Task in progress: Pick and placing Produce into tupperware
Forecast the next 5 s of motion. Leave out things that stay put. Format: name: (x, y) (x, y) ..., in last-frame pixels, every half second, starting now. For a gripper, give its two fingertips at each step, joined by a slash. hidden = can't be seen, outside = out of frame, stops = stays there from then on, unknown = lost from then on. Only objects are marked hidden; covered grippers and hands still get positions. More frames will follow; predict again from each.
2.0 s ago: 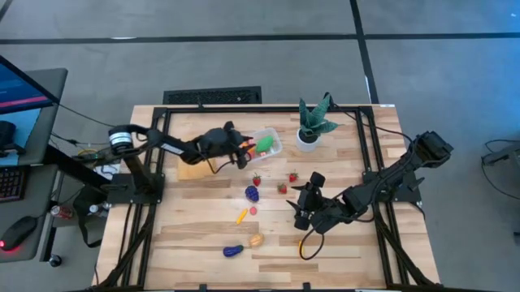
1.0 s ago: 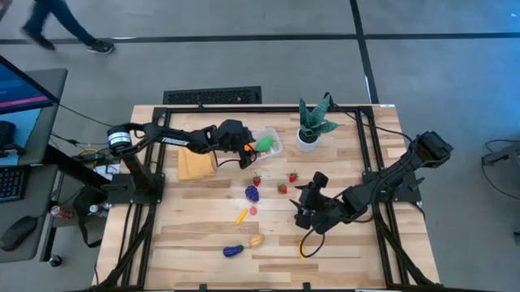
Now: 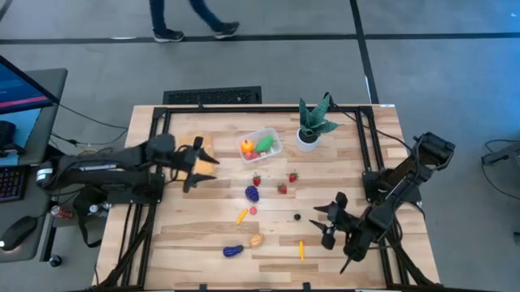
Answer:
robot's left gripper: (220, 164)/(217, 177) (206, 179)/(200, 193) (204, 187)/(197, 201) stops
robot's right gripper: (309, 220)/(314, 209) (308, 221)/(311, 210) (304, 222)/(305, 210) (302, 220)/(304, 209) (302, 221)/(303, 210) (297, 222)/(299, 211) (296, 223)/(298, 212) (296, 219)/(297, 213) stops

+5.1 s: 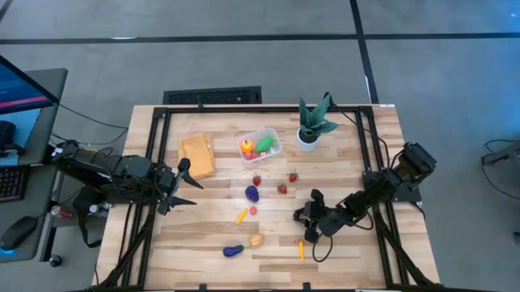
small black berry: (296, 217) (295, 216) (288, 212) (281, 198) (273, 184) (263, 170) (249, 157) (250, 152) stops
robot's right gripper: (293, 218)/(294, 212) (292, 217)/(293, 211) (285, 214)/(286, 208) (277, 202)/(279, 196) (267, 187)/(270, 181) (260, 172)/(263, 167) (246, 158)/(250, 153) (250, 146)/(254, 142) (249, 147)/(253, 143) stops

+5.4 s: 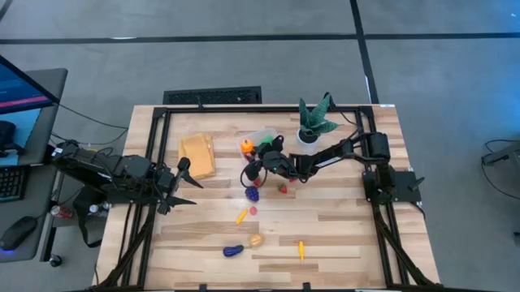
robot's left gripper: (203, 189)/(197, 203) (204, 190)/(197, 204) (204, 189)/(198, 203) (204, 189)/(198, 203) (204, 187)/(199, 202) (209, 190)/(203, 204) (213, 192)/(207, 206) stops
robot's right gripper: (245, 155)/(252, 147) (250, 170)/(256, 160) (274, 203)/(279, 192) (291, 238)/(296, 228) (297, 261)/(301, 249) (292, 266)/(295, 254) (298, 260)/(302, 250) (296, 256)/(302, 246) (297, 254)/(303, 245) (299, 251)/(303, 245) (301, 247)/(303, 245)

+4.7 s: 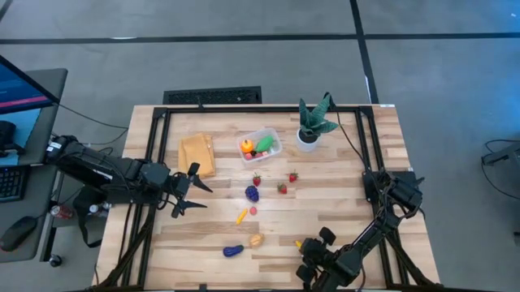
yellow toy corn cob: (301, 248) (301, 246) (296, 236) (292, 226) (292, 220) (282, 209) (272, 189) (268, 175) (263, 160) (259, 150) hidden
robot's right gripper: (300, 249)/(303, 245) (300, 245)/(301, 243) (295, 235)/(295, 234) (291, 225)/(292, 224) (291, 219)/(292, 217) (282, 207)/(283, 206) (271, 188)/(272, 186) (268, 173)/(269, 172) (265, 156)/(266, 155) (259, 146)/(260, 144) (258, 139)/(258, 138)

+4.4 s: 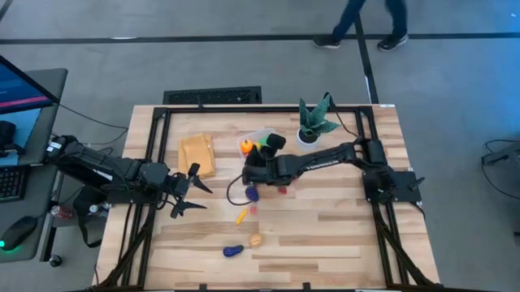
robot's left gripper: (213, 194)/(207, 208) (213, 194)/(207, 207) (213, 193)/(207, 207) (213, 193)/(207, 207) (213, 191)/(208, 205) (213, 191)/(209, 204) (214, 188)/(210, 202) (221, 192)/(217, 206) (231, 204)/(228, 217) (240, 211)/(238, 223) (244, 208)/(244, 221)
robot's right gripper: (261, 147)/(262, 146) (257, 141)/(258, 139) (258, 139)/(258, 138) (254, 141)/(256, 137) (258, 151)/(261, 144) (267, 177)/(269, 168) (291, 198)/(294, 190) (306, 219)/(309, 211) (312, 226)/(316, 219) stops

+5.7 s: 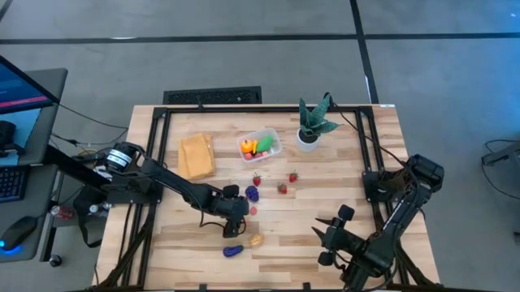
yellow toy corn cob: (241, 216) (241, 216) (241, 215) (241, 215) (241, 213) (245, 203) (248, 185) (250, 170) (252, 154) stops
robot's left gripper: (243, 209)/(243, 222) (242, 209)/(242, 221) (241, 210)/(241, 218) (241, 210)/(241, 215) (241, 211)/(241, 212) (244, 203)/(244, 204) (251, 180)/(251, 181) (256, 156)/(256, 156) (255, 146)/(255, 147) (254, 148)/(254, 149) (254, 146)/(255, 153)

